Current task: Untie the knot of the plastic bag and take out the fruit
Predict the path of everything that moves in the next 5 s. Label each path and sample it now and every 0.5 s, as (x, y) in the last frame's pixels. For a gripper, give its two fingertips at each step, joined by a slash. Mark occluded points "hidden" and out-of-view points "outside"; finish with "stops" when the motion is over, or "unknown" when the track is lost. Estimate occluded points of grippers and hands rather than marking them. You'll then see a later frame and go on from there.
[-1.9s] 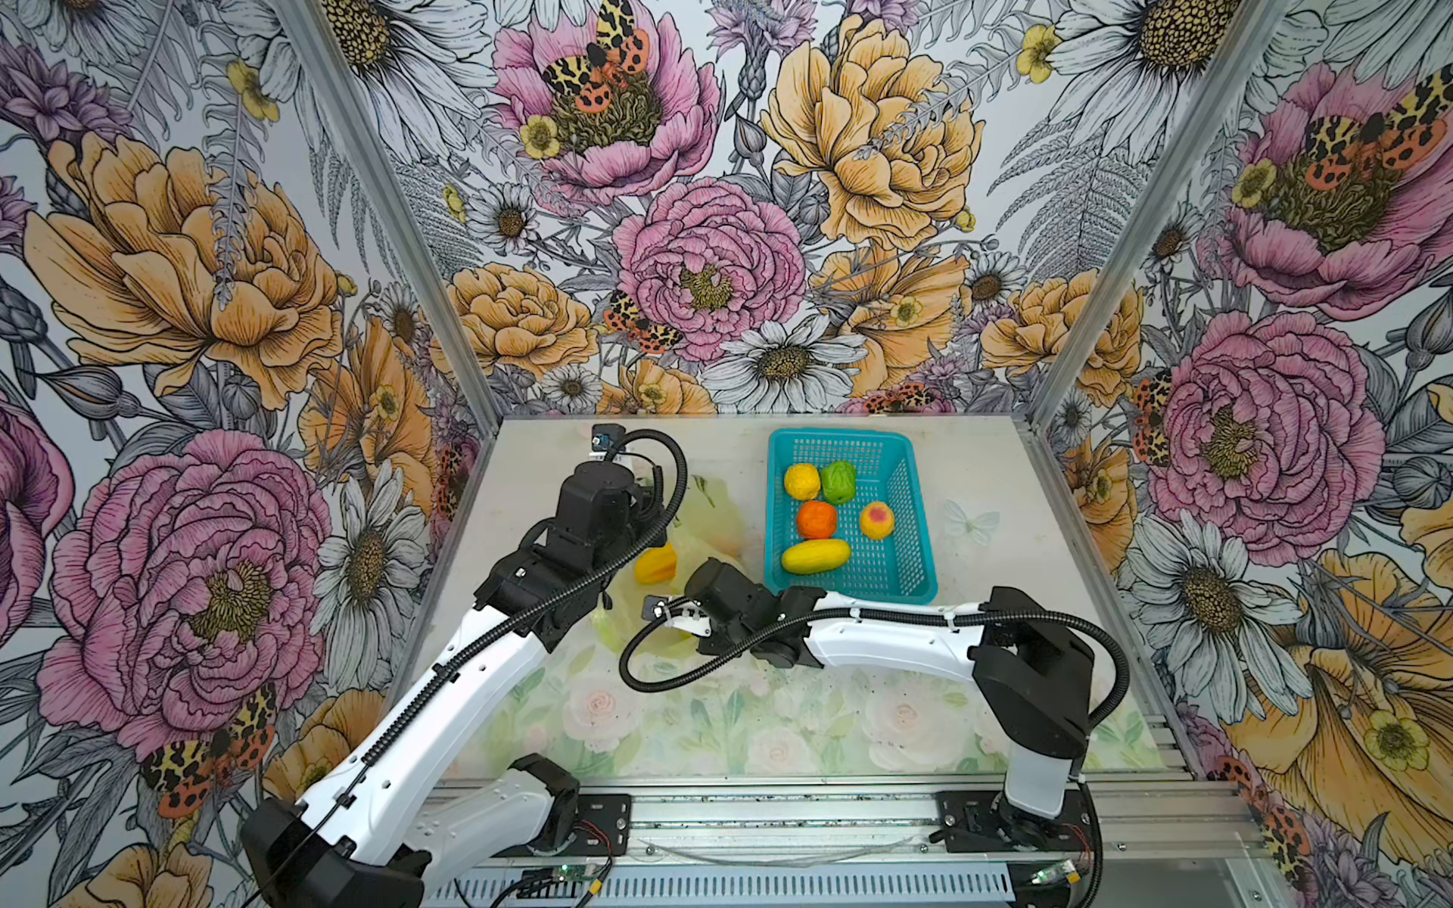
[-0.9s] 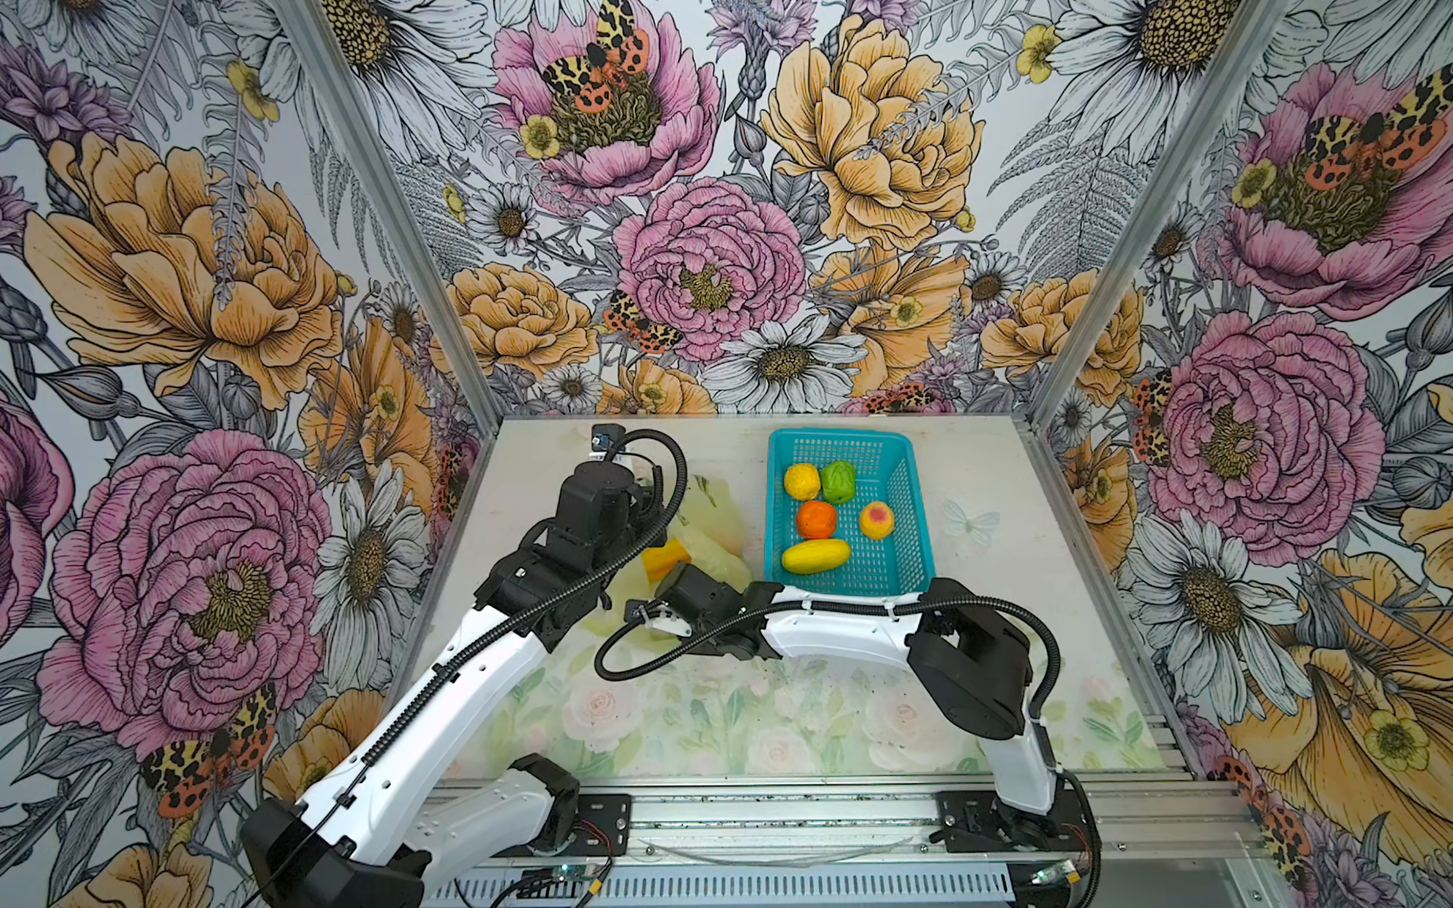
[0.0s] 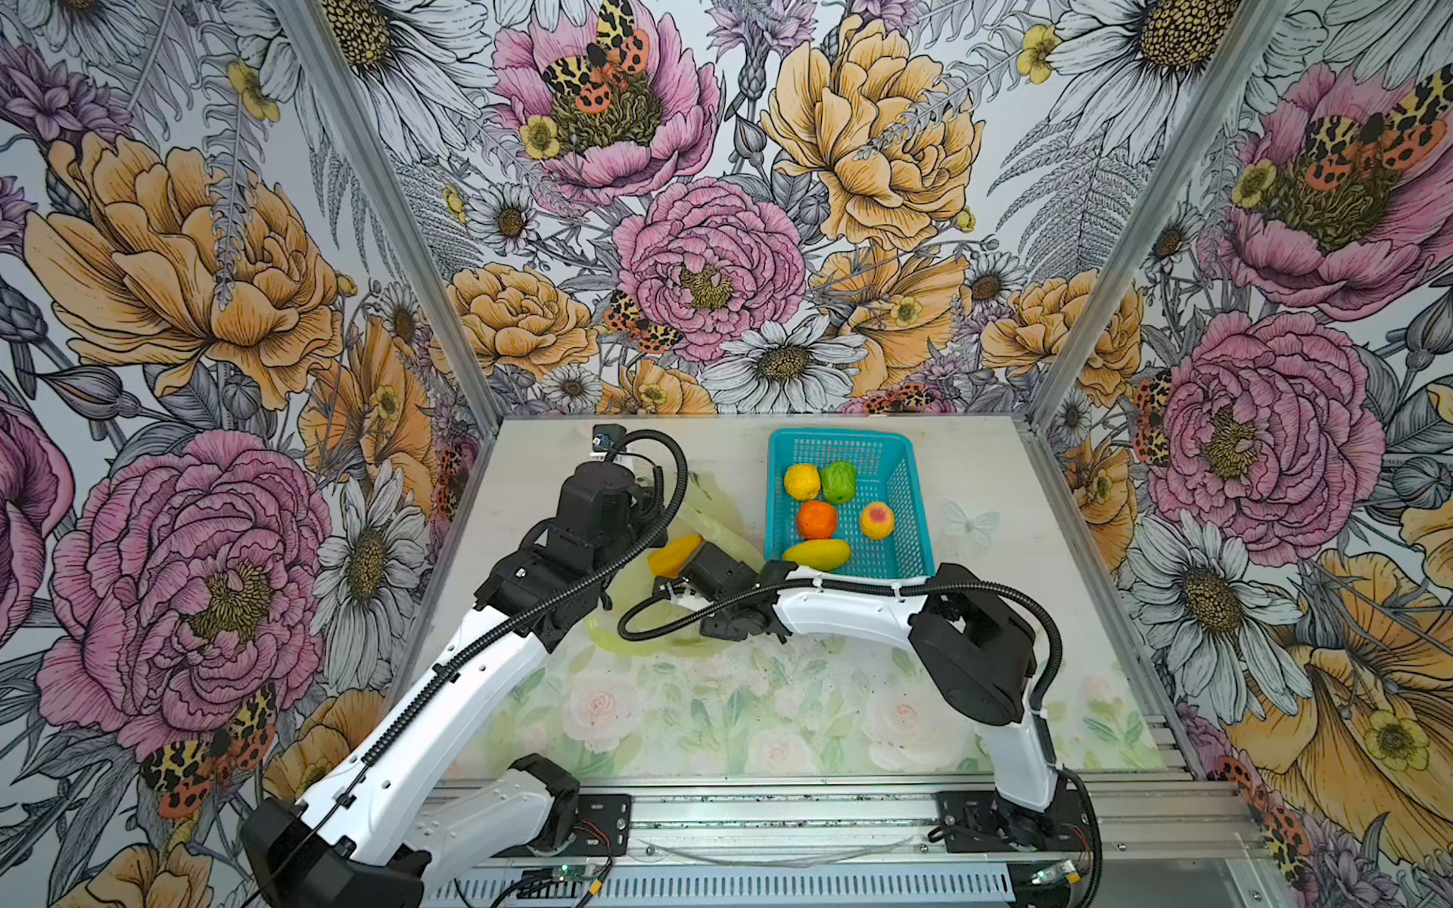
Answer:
slender yellow fruit: hidden hidden hidden hidden (725, 585) (823, 524) (884, 513) (887, 519) (875, 528) (863, 538) (863, 539)
robot's right gripper: (715, 616)/(724, 576) (710, 595)/(716, 572) (706, 595)/(710, 579) (695, 597)/(701, 580) (712, 602)/(718, 584) (835, 499)/(850, 492) (898, 499)/(912, 502) (872, 499)/(885, 502) (862, 504)/(874, 507) (858, 508)/(897, 516) (803, 539)/(827, 527)

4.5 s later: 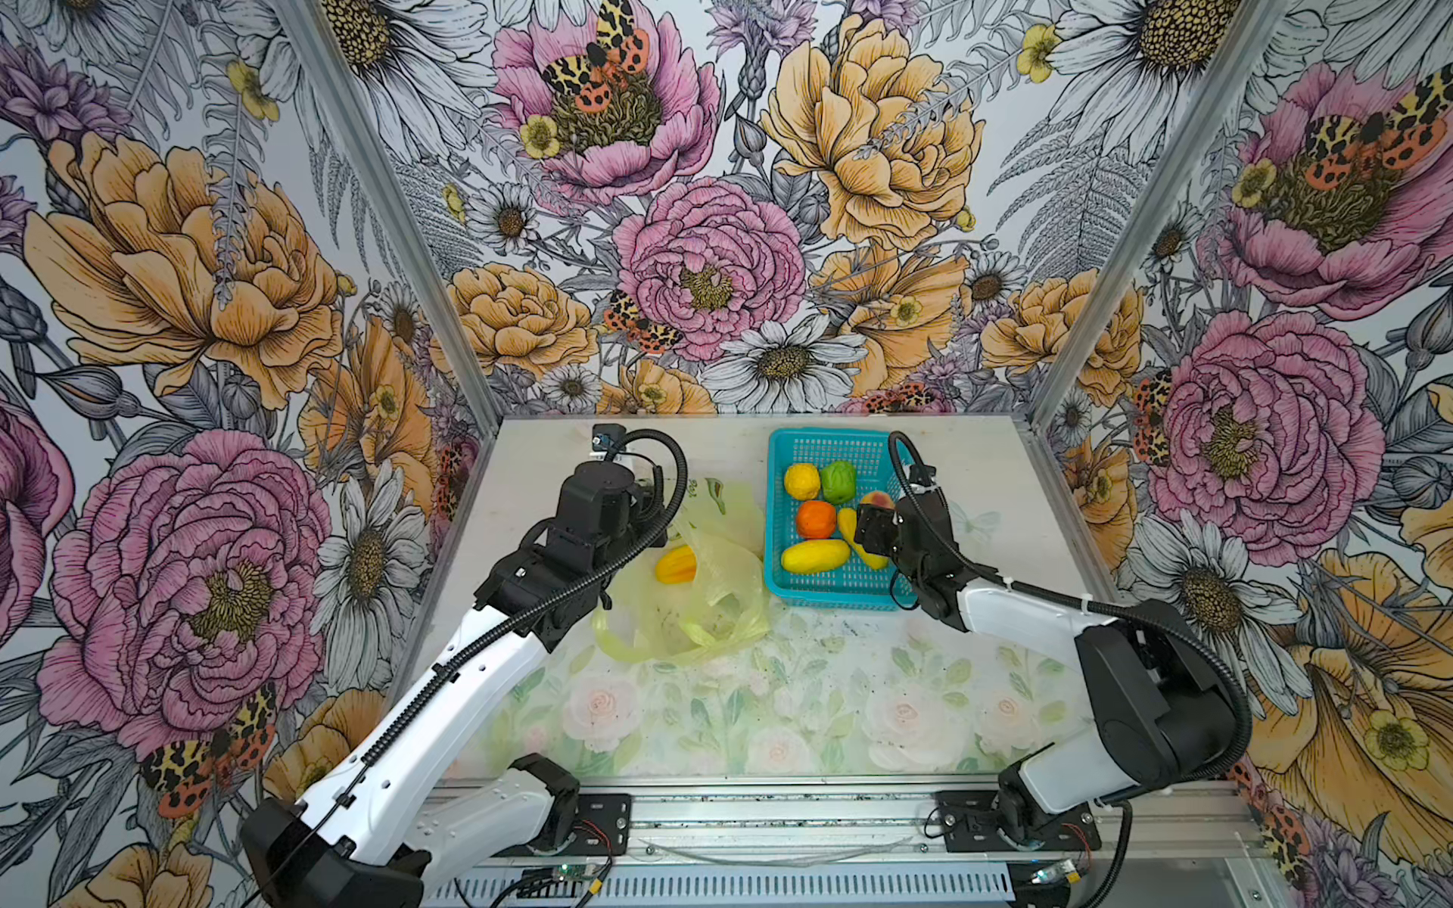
orange-yellow mango: (674, 563) (674, 563) (674, 563) (674, 562) (674, 559) (676, 558) (674, 553) (677, 571) (684, 606) hidden hidden
robot's right gripper: (858, 508)/(897, 516) (803, 539)/(827, 527) (715, 611)/(726, 592) (677, 588)/(686, 577) (658, 590)/(674, 572) (679, 596)/(702, 562) (665, 576)/(692, 539) (681, 562)/(690, 550) (692, 583)/(694, 580) (667, 599)/(682, 573) (660, 584)/(683, 545)

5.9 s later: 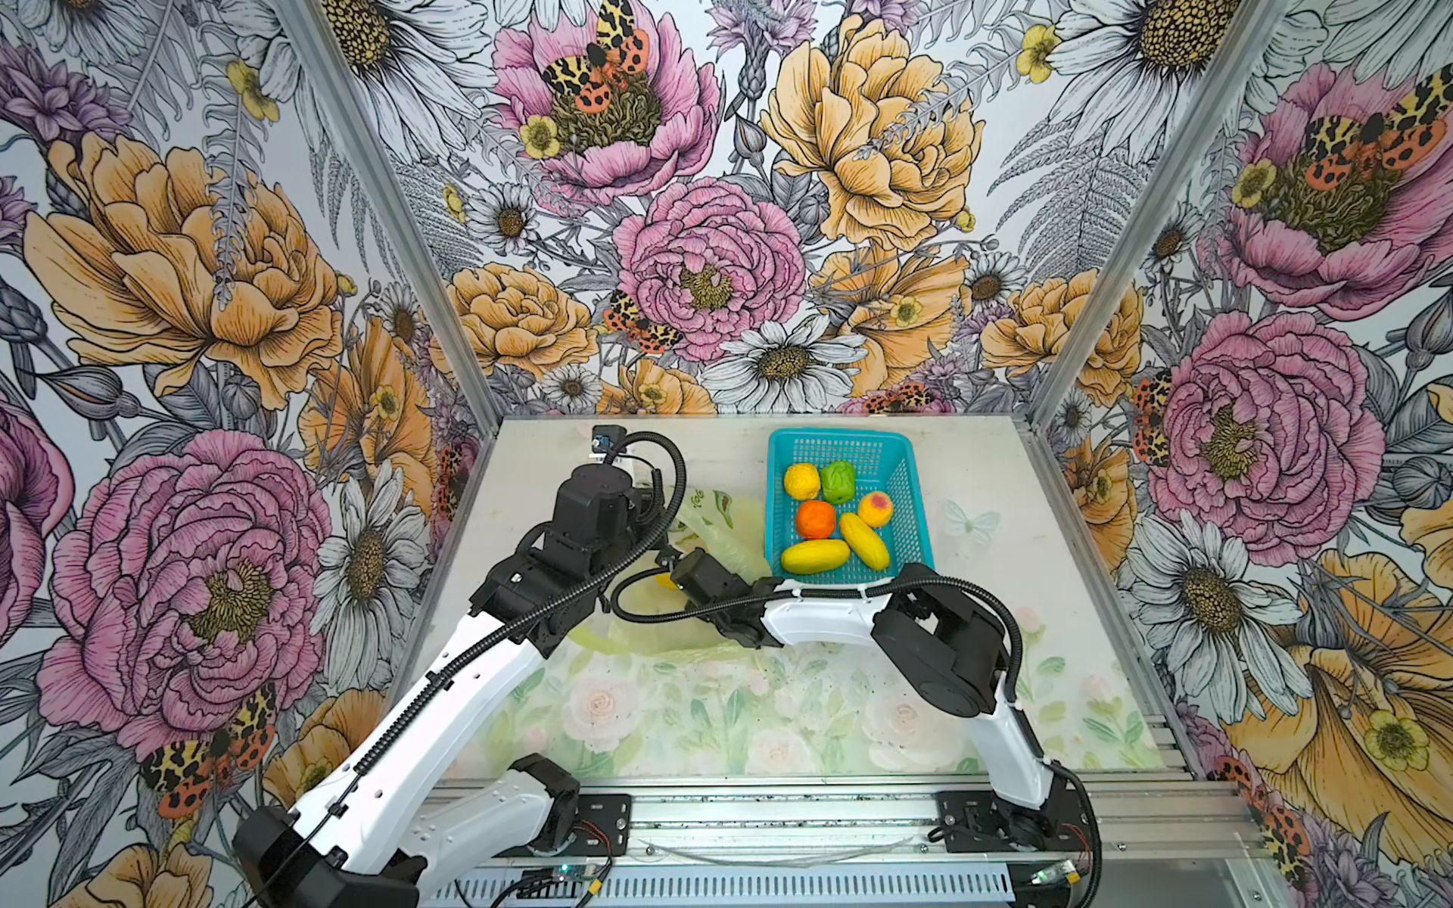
orange-yellow mango: (670, 581) (679, 545) (667, 576) (653, 600) (633, 590) (634, 587) (644, 591) (689, 575) (839, 485) (861, 472) (858, 487)
robot's right gripper: (707, 586)/(733, 544) (703, 571)/(712, 557) (703, 580)/(704, 579) (666, 608)/(683, 567) (661, 589)/(674, 553) (662, 586)/(668, 572) (671, 594)/(678, 579) (709, 599)/(717, 581) (845, 490)/(862, 486) (855, 499)/(869, 501) (850, 495)/(875, 501)

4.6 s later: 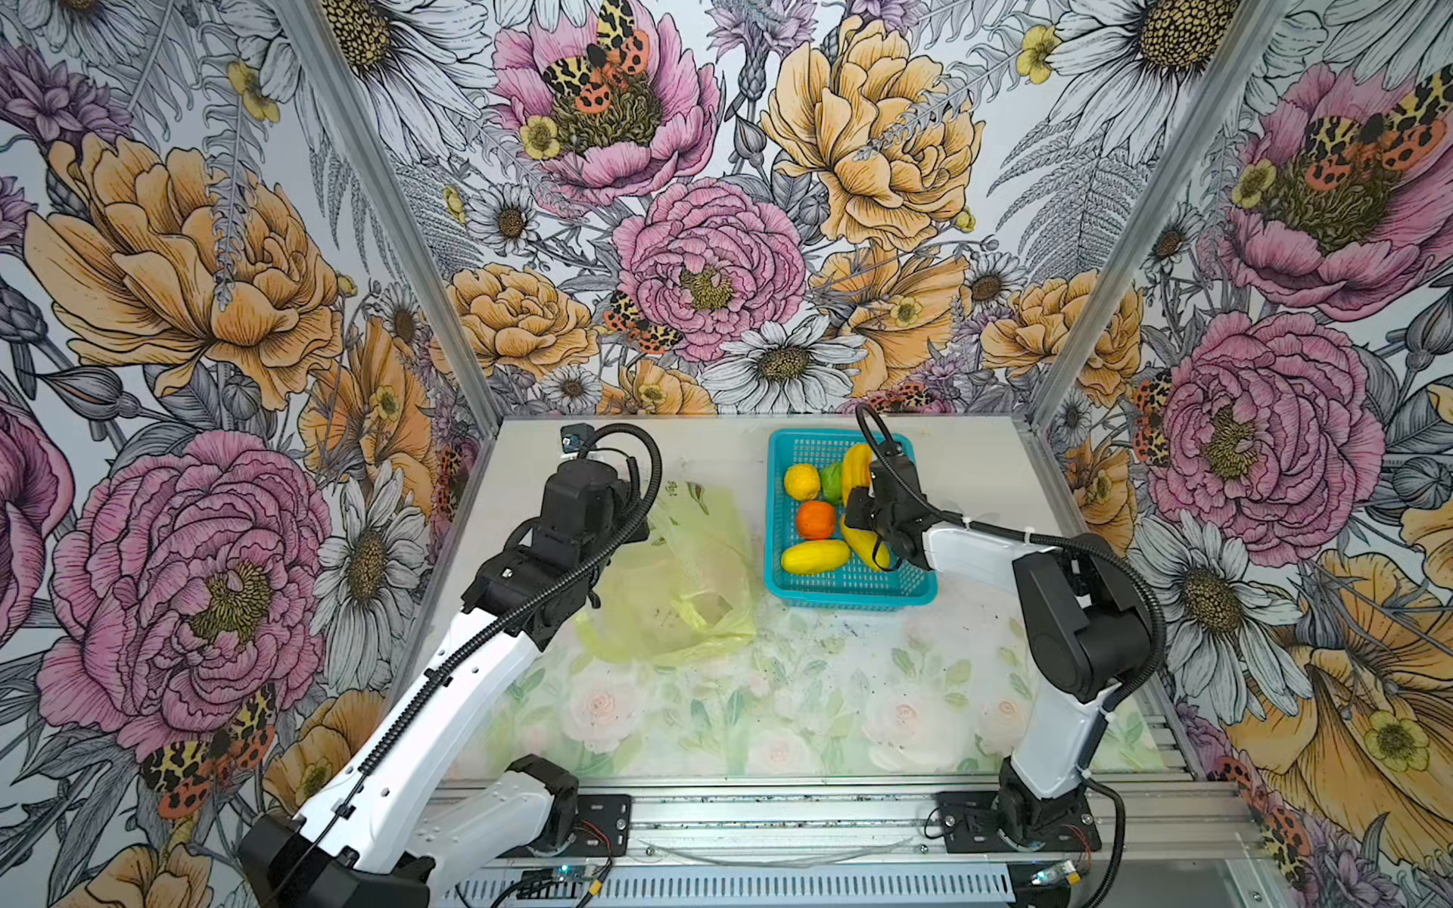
slender yellow fruit: (863, 540) (867, 542) (869, 541) (872, 559) hidden hidden (874, 572) stops
orange-yellow mango: (858, 474) (858, 490) (857, 502) (856, 512) stops
robot's right gripper: (854, 497)/(867, 499) (849, 497)/(880, 505) (849, 472)/(876, 476) (850, 491)/(869, 493) (831, 477)/(857, 476) (687, 613)/(690, 607) (656, 618)/(657, 617) (664, 583)/(679, 564) (688, 572)/(721, 540) (705, 566)/(728, 546) (705, 576)/(721, 561)

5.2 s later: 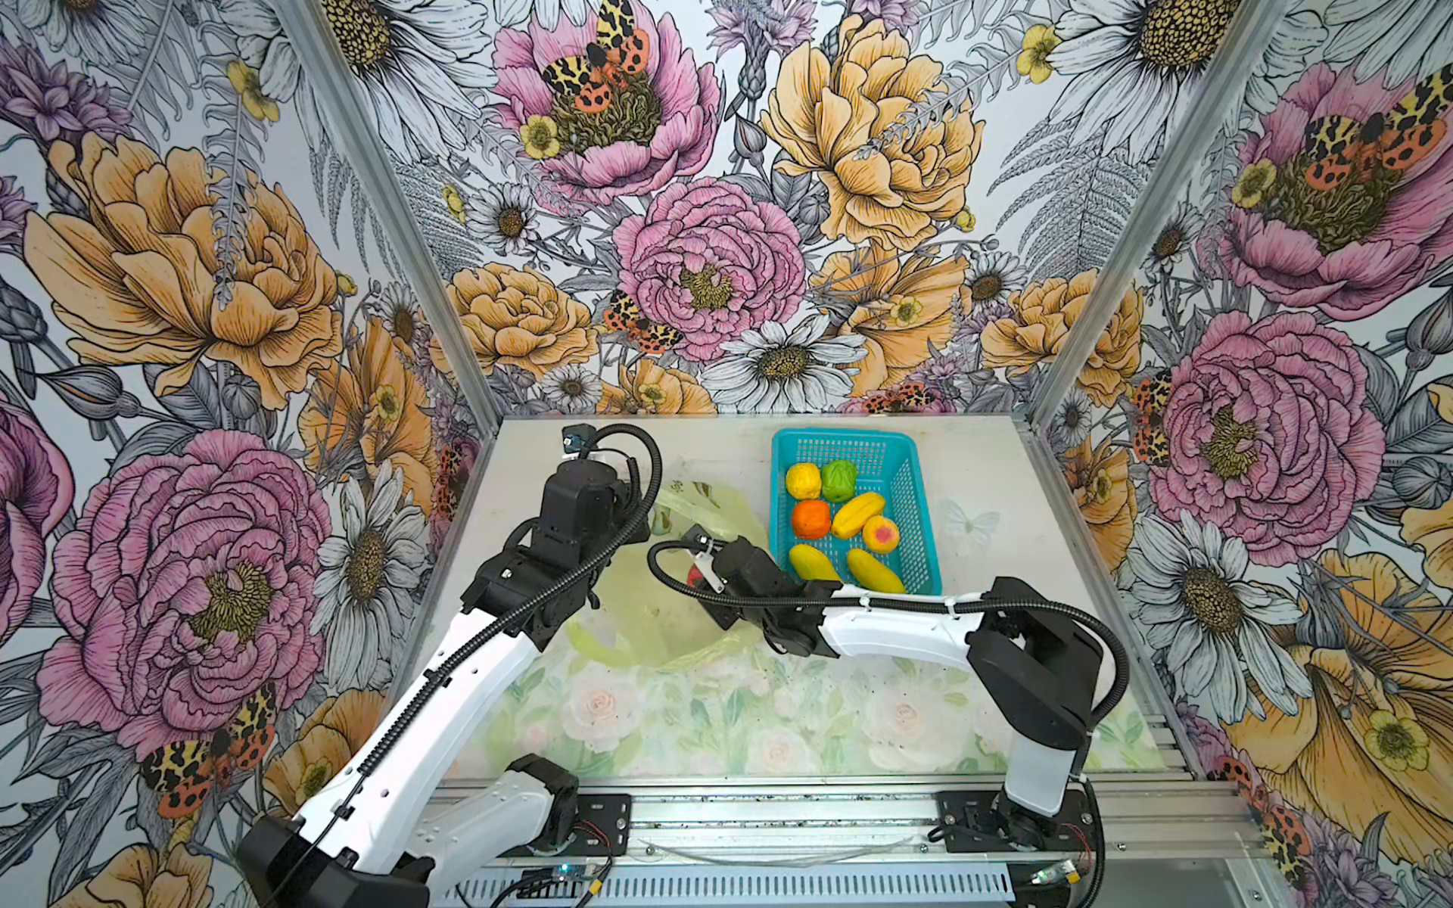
yellow-green plastic bag: (670, 574) (672, 574) (660, 549) (650, 518) (654, 479) (661, 477) (669, 484) (666, 515) (659, 515) (664, 513) (672, 511)
pink-red round fruit: (702, 579) (702, 602) (794, 546) (874, 497) hidden hidden hidden (874, 481) stops
robot's left gripper: (622, 490)/(623, 490) (626, 494)/(627, 494) (591, 490)/(592, 490) (594, 415)/(594, 415) (617, 413)/(618, 413) (629, 423)/(630, 423) (591, 434)/(648, 413) (575, 452)/(633, 431) (454, 506)/(507, 464) (449, 579)/(493, 534) (493, 537)/(548, 508)
robot's right gripper: (696, 581)/(713, 564) (691, 610)/(707, 587) (861, 515)/(885, 514) (863, 480)/(884, 483) (863, 468)/(884, 471) (871, 466)/(892, 469) (865, 456)/(911, 463) (934, 444)/(995, 463) (965, 517)/(1025, 536) (993, 534)/(1052, 558) (966, 536)/(1023, 550)

